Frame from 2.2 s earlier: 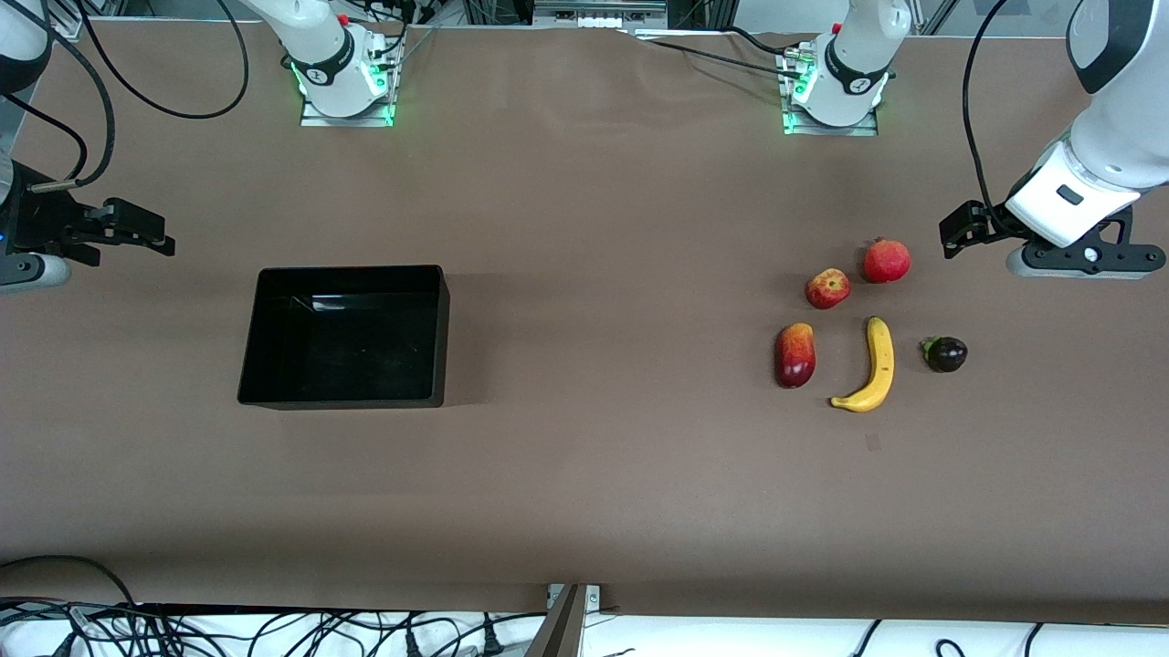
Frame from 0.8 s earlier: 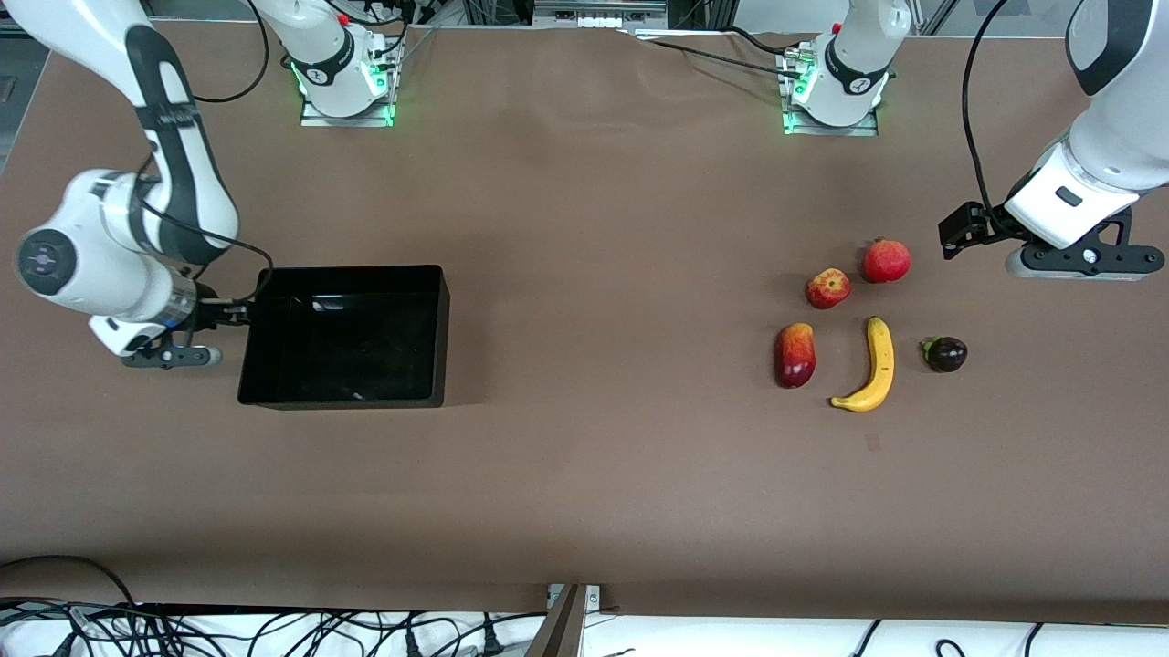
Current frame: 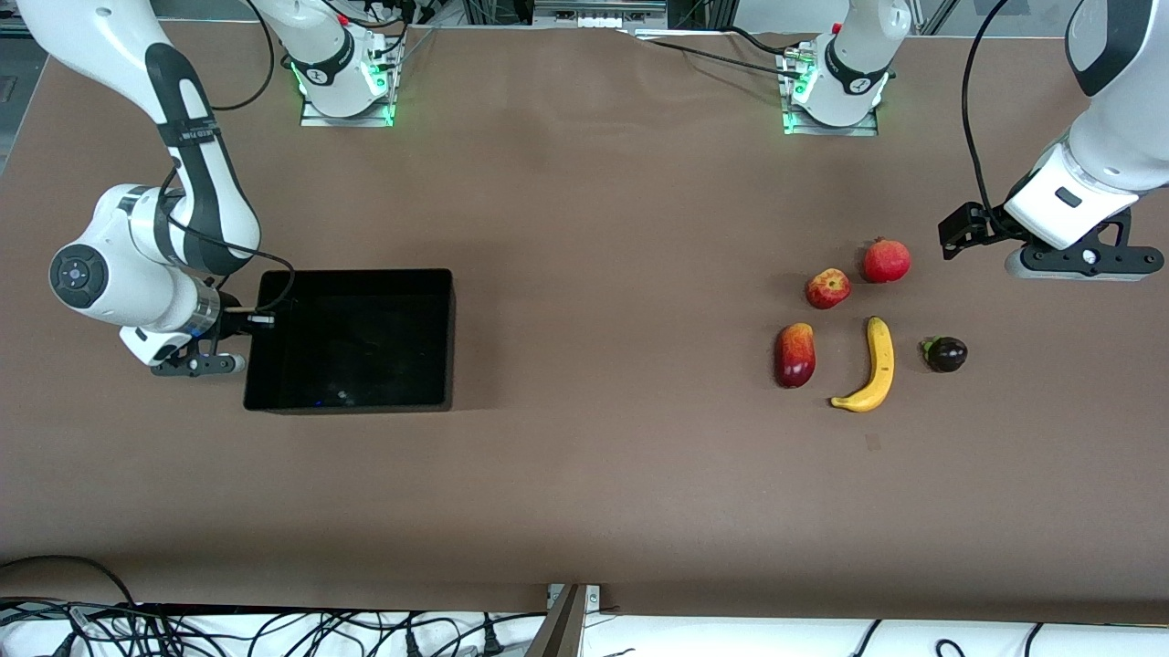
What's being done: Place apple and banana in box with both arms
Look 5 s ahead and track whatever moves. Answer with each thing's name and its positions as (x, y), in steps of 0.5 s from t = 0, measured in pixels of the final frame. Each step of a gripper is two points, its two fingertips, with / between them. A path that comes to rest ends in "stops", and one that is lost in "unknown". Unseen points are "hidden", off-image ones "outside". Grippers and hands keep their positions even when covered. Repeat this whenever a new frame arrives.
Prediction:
black box: (351, 341) (446, 343) (550, 340) (654, 337) (682, 336) stops
red-yellow apple: (829, 288) (829, 288) (829, 288) (829, 288) (829, 288) (829, 288) (829, 288) (829, 288) (831, 290) (790, 287) (736, 302)
robot's left gripper: (947, 254)/(1019, 255) (947, 254)/(1019, 255) (947, 255)/(1019, 256) (947, 255)/(1019, 256) (931, 251)/(1001, 253) (892, 259)/(953, 263) (827, 287)/(878, 294) (805, 292)/(851, 299) (813, 295)/(848, 300) (797, 306)/(837, 307) (710, 318)/(745, 310)
robot's right gripper: (265, 335)/(268, 335) (341, 341)/(343, 341) (522, 330)/(525, 330) (581, 319)/(583, 319) (594, 318)/(596, 319) (574, 328)/(603, 329) (436, 315)/(498, 322) (217, 221)/(284, 224) (160, 194)/(229, 194) (142, 202)/(215, 203) (135, 205)/(210, 205)

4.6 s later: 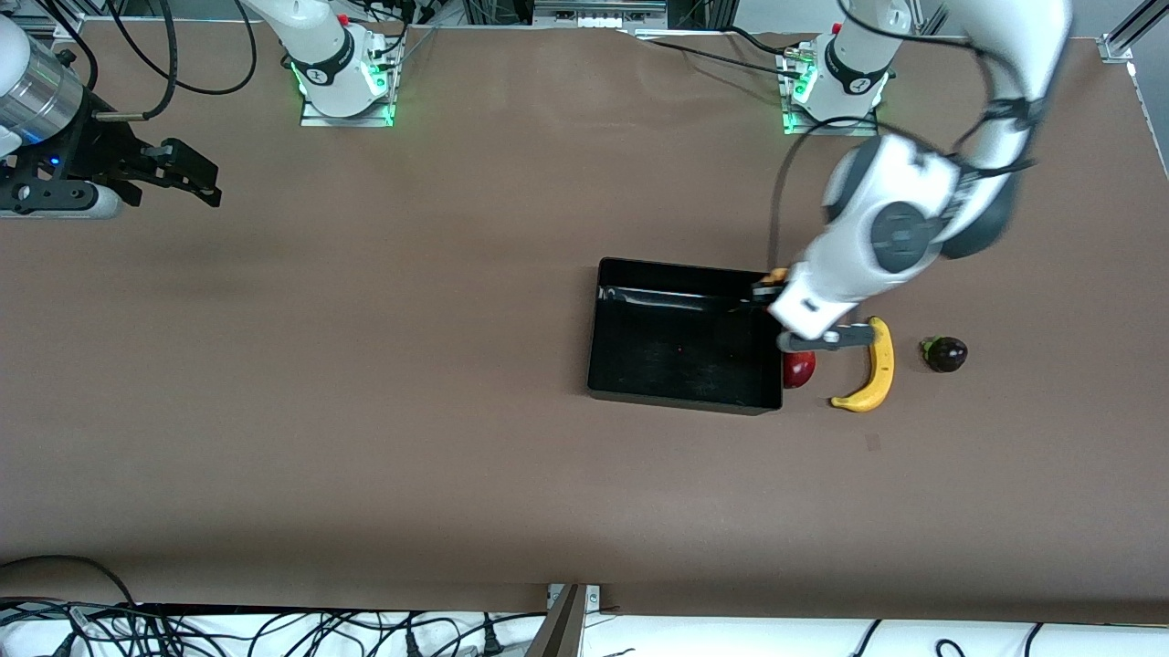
red-yellow apple: (778, 287) (729, 305) (729, 311) (729, 314) (729, 314) (729, 314) (729, 314) (729, 314) (729, 314) hidden (729, 314)
yellow banana: (873, 367) (873, 367) (873, 367) (873, 367) (873, 367) (874, 366) (883, 360) (814, 346) (672, 330) (663, 337) (665, 339)
robot's left gripper: (762, 303)/(801, 300) (709, 322)/(743, 314) (705, 327)/(750, 315) (805, 351)/(860, 345) (873, 375)/(921, 392) (855, 373)/(885, 385) (879, 376)/(896, 383) (807, 352)/(828, 358) (661, 336)/(679, 338) (664, 347)/(699, 348) (805, 345)/(865, 345)

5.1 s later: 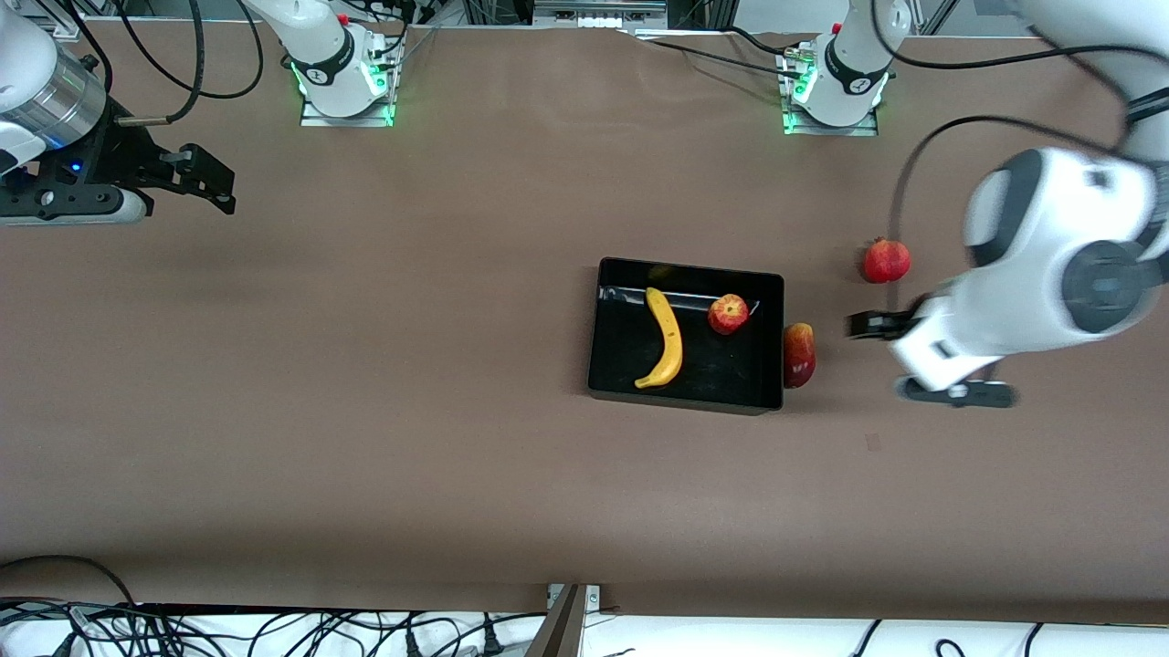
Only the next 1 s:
robot's left gripper: (857, 333)/(919, 337) (951, 280)/(1023, 286) (970, 254)/(1042, 258)

